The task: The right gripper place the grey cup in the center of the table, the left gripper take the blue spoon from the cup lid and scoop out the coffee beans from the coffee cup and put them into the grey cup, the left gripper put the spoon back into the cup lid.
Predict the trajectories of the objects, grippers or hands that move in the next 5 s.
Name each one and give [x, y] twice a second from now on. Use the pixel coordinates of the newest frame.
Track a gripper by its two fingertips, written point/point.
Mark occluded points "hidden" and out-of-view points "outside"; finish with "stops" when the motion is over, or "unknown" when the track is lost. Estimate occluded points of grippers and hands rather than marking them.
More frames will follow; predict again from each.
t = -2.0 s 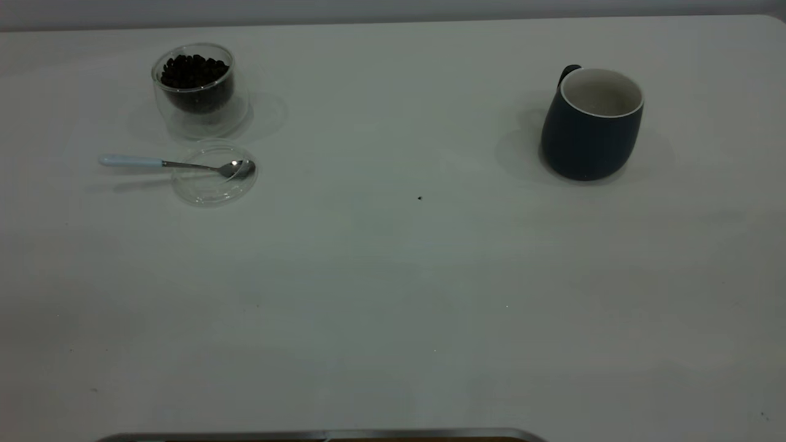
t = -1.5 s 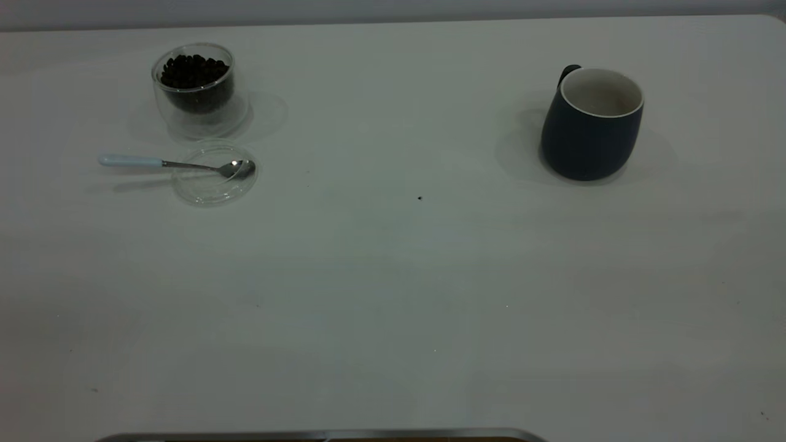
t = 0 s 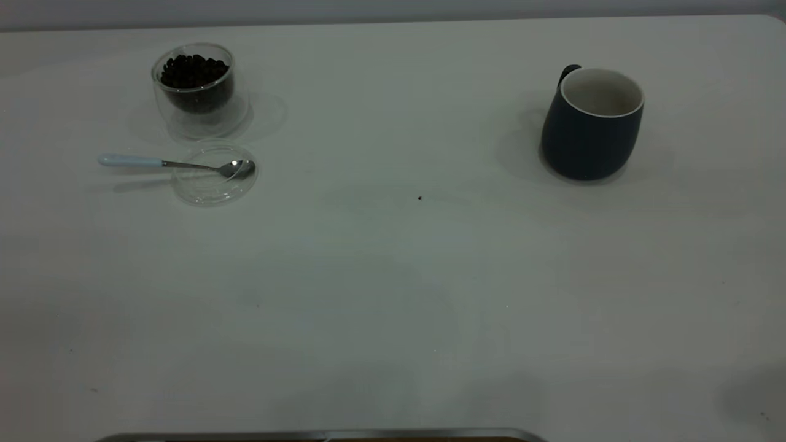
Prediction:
dark grey cup: [592, 123] [592, 123] [592, 123] [586, 122] [572, 120] [493, 126] [409, 133] stops
robot's right gripper: outside outside [772, 122]/outside [692, 130]/[702, 90] [659, 129]/[661, 89] [558, 139]/[556, 97] [472, 133]/[480, 89] outside outside outside outside

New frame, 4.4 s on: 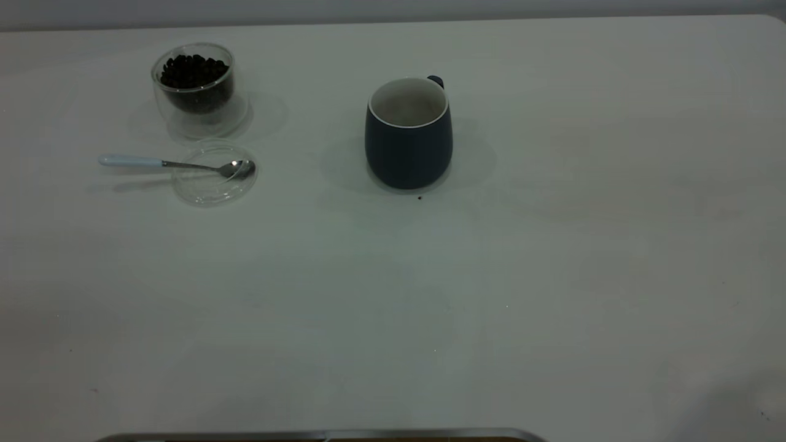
robot's left gripper: outside outside outside outside outside outside outside outside outside outside [32, 35]/outside

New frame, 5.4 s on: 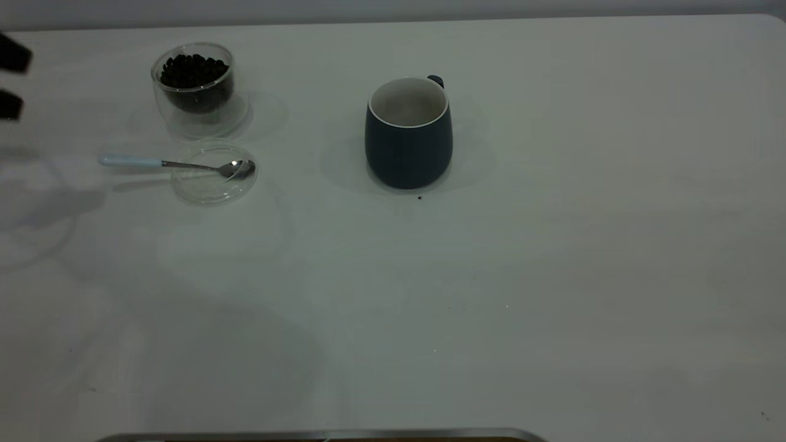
blue-handled spoon: [178, 166] [178, 166] [178, 166] [178, 166] [179, 164] [180, 157] [167, 126] [146, 80] [124, 33] [128, 26] [140, 31]
robot's left gripper: [48, 125]/[59, 80] [69, 171]/[82, 131] [107, 200]/[120, 163] [161, 193]/[175, 161] [179, 189]/[188, 163] [182, 179]/[185, 171] [163, 146]/[166, 140] [145, 100]/[149, 93] [125, 24]/[129, 18] [104, 21]/[108, 20] [125, 25]/[129, 25]

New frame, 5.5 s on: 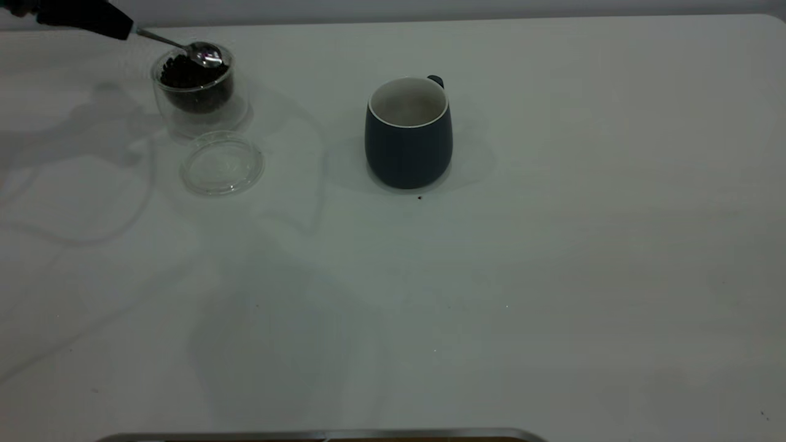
blue-handled spoon: [152, 36] [151, 59] [152, 68] [152, 70] [150, 69] [148, 69] [142, 68] [118, 52] [131, 48] [196, 38] [261, 44]
spoonful of coffee beans: [206, 81] [206, 81] [206, 81] [206, 81] [209, 79] [213, 78] [211, 75] [188, 54] [200, 49] [263, 42] [328, 51]
robot's left gripper: [151, 43]/[155, 44] [159, 71]/[163, 72] [160, 82]/[164, 79] [161, 85]/[166, 79] [140, 73]/[144, 65] [151, 82]/[153, 74] [147, 89]/[149, 80] [111, 73]/[112, 65] [131, 71]/[132, 62] [197, 61]/[198, 52] [269, 65]/[271, 56]

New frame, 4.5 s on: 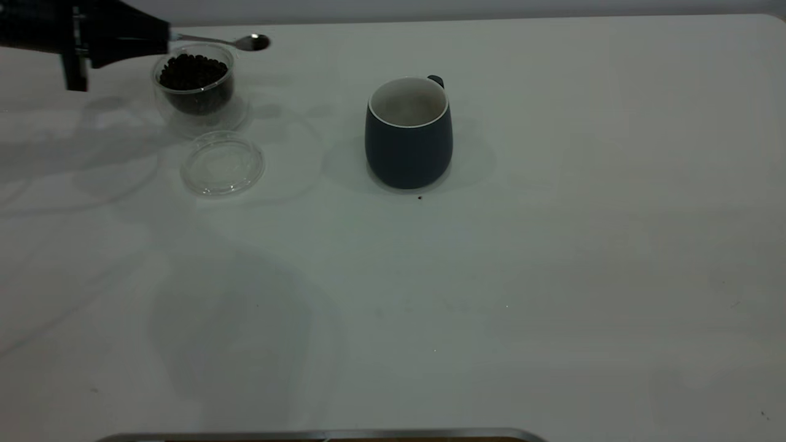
blue-handled spoon: [193, 38] [258, 44] [317, 50] [346, 57] [346, 59] [332, 52] [285, 40] [212, 43] [120, 86] [133, 123] [135, 144]
spoonful of coffee beans: [259, 42] [326, 51] [386, 59] [414, 70] hidden hidden hidden hidden hidden hidden hidden
robot's left gripper: [194, 61]/[195, 52] [267, 65]/[269, 57] [321, 70]/[324, 61] [352, 76]/[355, 69] [350, 74]/[353, 74] [341, 65]/[343, 61] [294, 53]/[297, 47] [207, 69]/[209, 61] [123, 111]/[124, 103] [132, 153]/[133, 146] [135, 165]/[137, 159]

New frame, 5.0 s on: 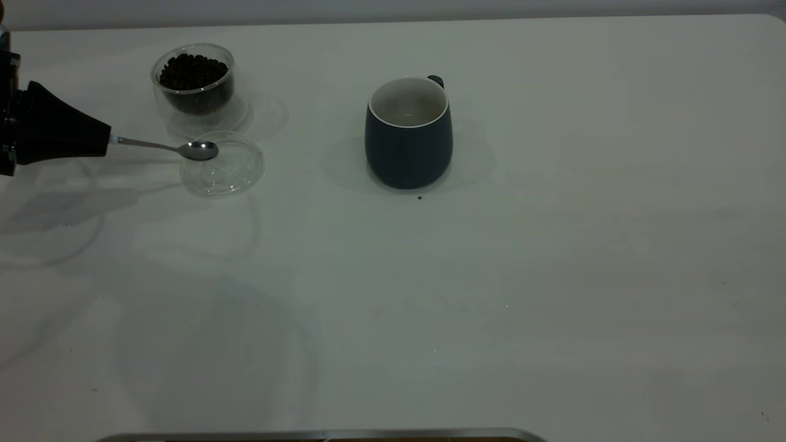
blue-handled spoon: [135, 144] [149, 137] [181, 152] [185, 153] [185, 161] stops
robot's left gripper: [135, 165]/[137, 159] [146, 160]/[149, 154] [181, 172]/[184, 166] [188, 175]/[192, 167] [180, 188]/[197, 157] [117, 162]/[143, 140] [5, 24]/[55, 14] outside outside outside outside

